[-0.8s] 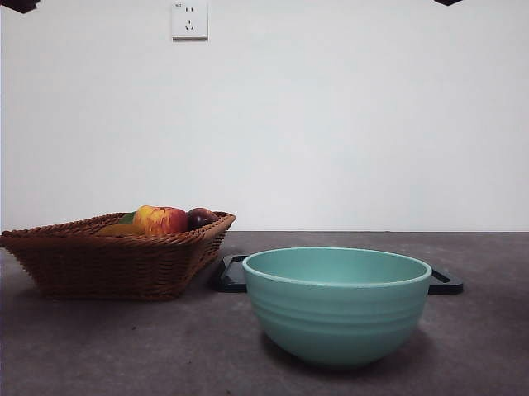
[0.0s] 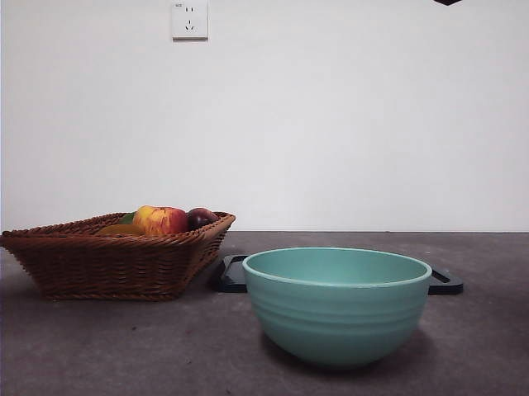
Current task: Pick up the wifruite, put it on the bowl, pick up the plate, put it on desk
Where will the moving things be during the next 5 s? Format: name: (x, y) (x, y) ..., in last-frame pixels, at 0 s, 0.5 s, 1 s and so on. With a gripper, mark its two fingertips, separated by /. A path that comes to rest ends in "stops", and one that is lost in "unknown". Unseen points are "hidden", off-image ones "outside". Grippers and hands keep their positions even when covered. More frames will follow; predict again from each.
right gripper: (440, 2)/(449, 4) (440, 2)/(449, 3) (440, 2)/(449, 3) (440, 2)/(449, 3) (440, 2)/(449, 3) (440, 2)/(449, 3) (440, 2)/(449, 3) (447, 0)/(453, 2) (493, 6)/(499, 12) outside outside

